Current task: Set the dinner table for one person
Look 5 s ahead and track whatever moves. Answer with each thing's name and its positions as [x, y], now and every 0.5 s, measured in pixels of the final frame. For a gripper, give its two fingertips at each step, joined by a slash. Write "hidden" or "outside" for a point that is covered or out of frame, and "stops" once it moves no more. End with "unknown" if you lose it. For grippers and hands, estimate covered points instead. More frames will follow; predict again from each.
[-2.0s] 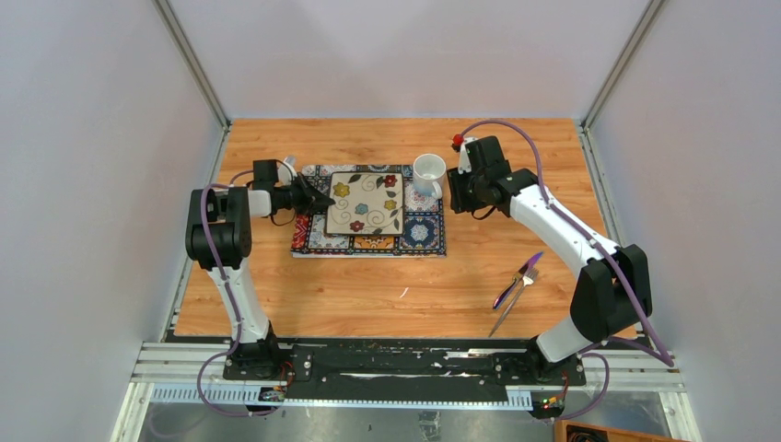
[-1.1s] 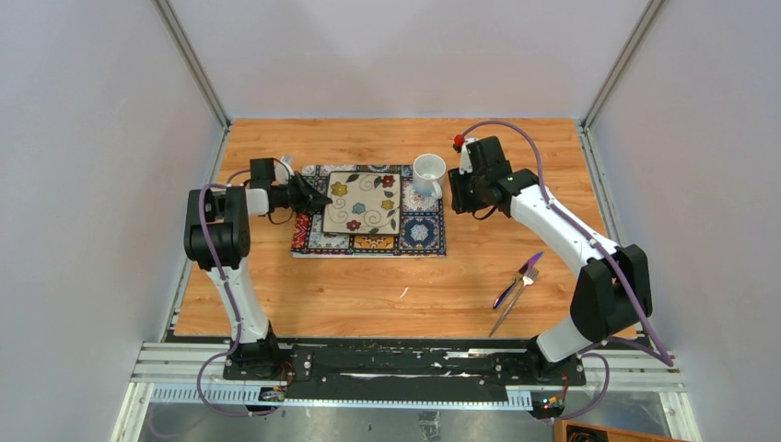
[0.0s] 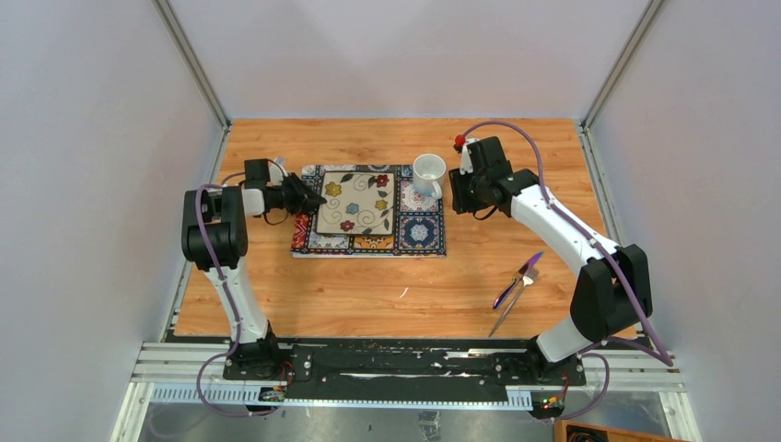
robot's left gripper: [321, 204]/[324, 201] [319, 204]/[325, 197] [305, 209]/[315, 199] [298, 223]/[305, 216] [303, 217]/[310, 210] [304, 216]/[311, 210] [305, 218]/[312, 212] [306, 220]/[312, 214] stops
robot's right gripper: [454, 207]/[465, 204] [454, 207]/[465, 204] [452, 205]/[462, 202] [436, 178]/[447, 175] [433, 167]/[444, 164] [443, 168]/[453, 166] [442, 172]/[446, 171] [442, 170]/[442, 170] [441, 165]/[441, 165] [439, 162]/[439, 162] [429, 160]/[429, 160]

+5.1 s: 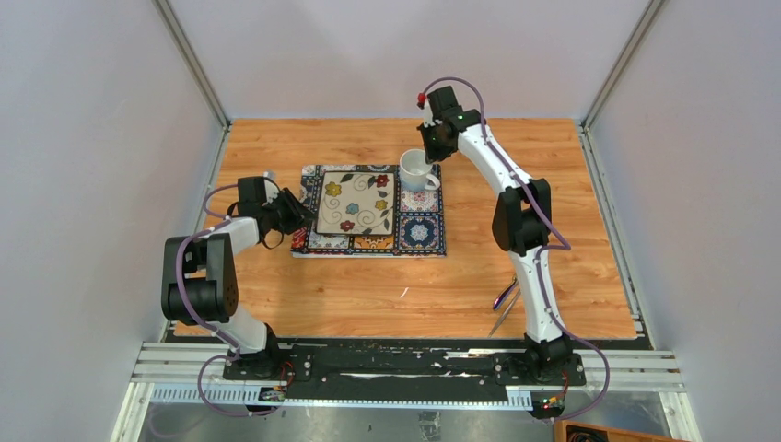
robot's left gripper: [311, 222]/[317, 216] [311, 222]/[317, 216] [311, 221]/[317, 215] [311, 220]/[317, 215] [314, 221]/[320, 216] [315, 222]/[321, 217] [324, 211]/[332, 207] [394, 217]/[403, 218] [443, 253]/[451, 256] [468, 257]/[475, 262] [460, 264]/[467, 269]
robot's right gripper: [429, 161]/[429, 161] [431, 161]/[431, 161] [433, 165]/[433, 165] [434, 165]/[434, 164] [431, 166]/[441, 163] [437, 154]/[448, 151] [481, 181]/[494, 179] [520, 209]/[528, 209] [556, 218]/[575, 227] [554, 223]/[576, 234] [542, 246]/[556, 254]

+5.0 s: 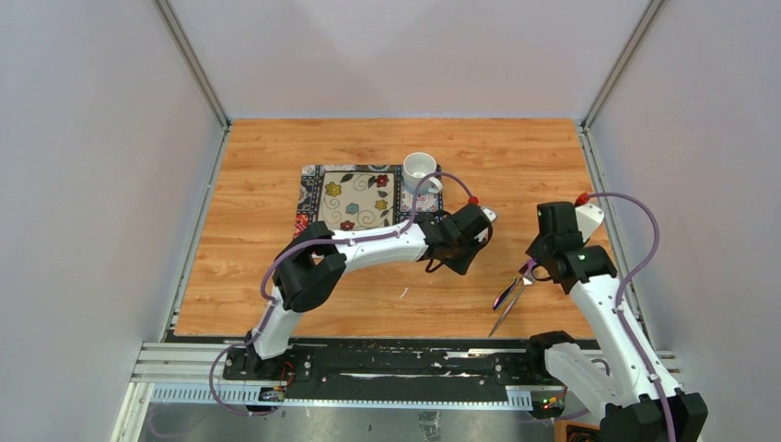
silver fork: [514, 300] [514, 300] [514, 300] [514, 300] [513, 298] [502, 285] [491, 272] [472, 256] [440, 232] [425, 229] [411, 226]
robot's left gripper: [460, 264]/[467, 269] [451, 257]/[457, 261] [446, 252]/[451, 256] [446, 251]/[452, 255] [445, 251]/[451, 254] [445, 251]/[450, 254] [423, 249]/[433, 252] [406, 232]/[437, 240] [368, 224]/[401, 227] [358, 224]/[390, 226] [353, 226]/[385, 226]
robot's right gripper: [541, 249]/[553, 257] [529, 276]/[539, 282] [523, 291]/[533, 298] [517, 291]/[524, 297] [517, 293]/[519, 294] [518, 291]/[518, 291] [514, 273]/[514, 273] [474, 239]/[474, 239] [441, 220]/[441, 220] [425, 217]/[425, 217] [410, 215]/[410, 215]

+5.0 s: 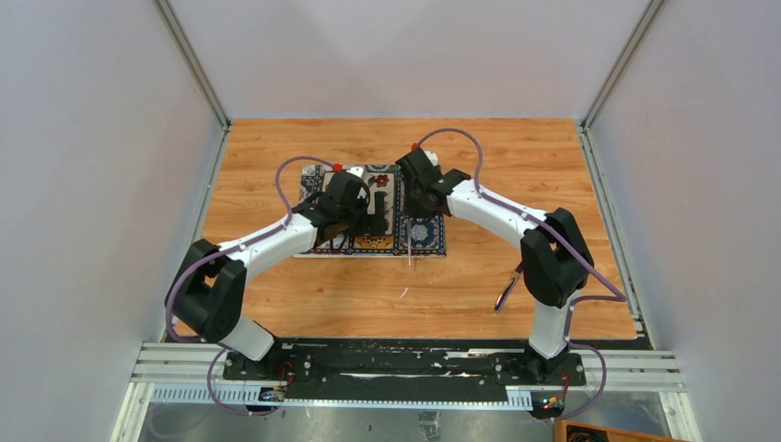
silver fork: [410, 226] [403, 223] [395, 220] [393, 217] stops
robot's left gripper: [353, 226]/[385, 226] [356, 227]/[388, 227] [354, 228]/[386, 227] [353, 230]/[385, 230] [353, 230]/[385, 230] [354, 231]/[386, 230] [360, 226]/[391, 224] [369, 219]/[395, 215] [369, 212]/[392, 206] stops
robot's right gripper: [409, 215]/[409, 215] [400, 216]/[400, 216] [390, 214]/[390, 214] [384, 213]/[384, 213] [383, 213]/[385, 213] [379, 212]/[387, 211] [390, 208]/[399, 207] [413, 214]/[421, 213] [429, 225]/[437, 225] [433, 224]/[440, 224] [436, 225]/[443, 224]

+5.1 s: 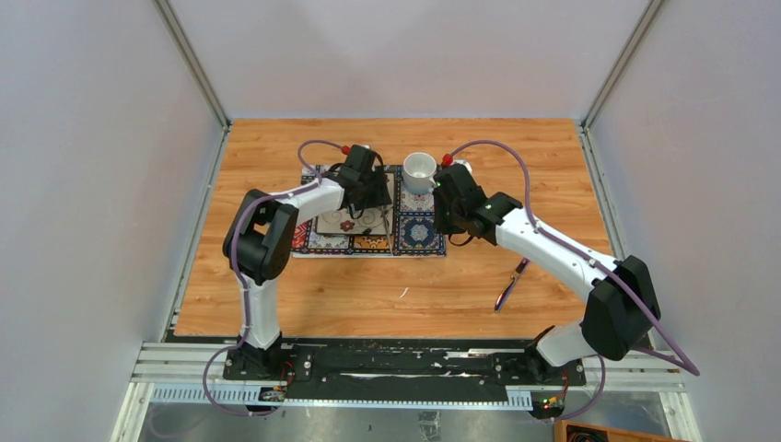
silver fork: [389, 215] [388, 215] [388, 214] [383, 214] [366, 214] [342, 211] [319, 207] [306, 205] stops
robot's left gripper: [374, 206]/[390, 202] [383, 205]/[394, 202] [389, 204]/[389, 204] [385, 207]/[386, 207] [374, 200]/[374, 200] [345, 198]/[345, 198] [323, 196]/[323, 196] [306, 193]/[307, 193] stops

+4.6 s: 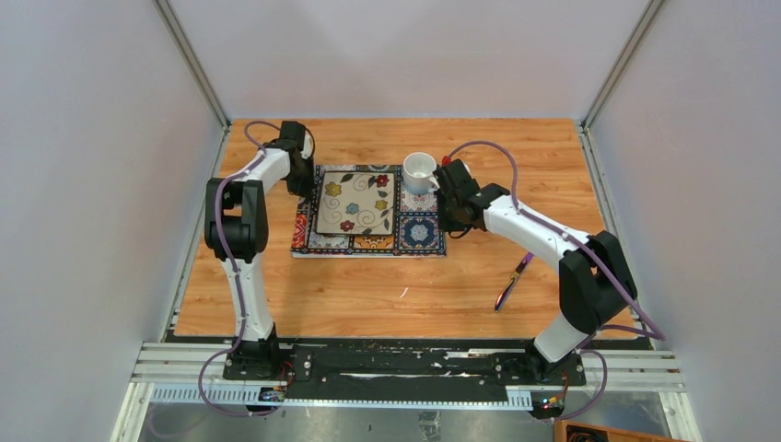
robot's left gripper: [310, 197]/[311, 197] [310, 197]/[310, 197] [304, 198]/[315, 196] [300, 196]/[310, 194] [302, 199]/[311, 197] [327, 214]/[331, 214] [329, 215]/[332, 215] stops
robot's right gripper: [442, 227]/[444, 227] [442, 229]/[444, 228] [442, 229]/[444, 229] [444, 231]/[448, 231] [460, 243]/[470, 244] [482, 252]/[498, 256] [503, 278]/[517, 286] [508, 289]/[521, 296] [511, 286]/[522, 294] [508, 285]/[518, 293] [510, 283]/[510, 283]

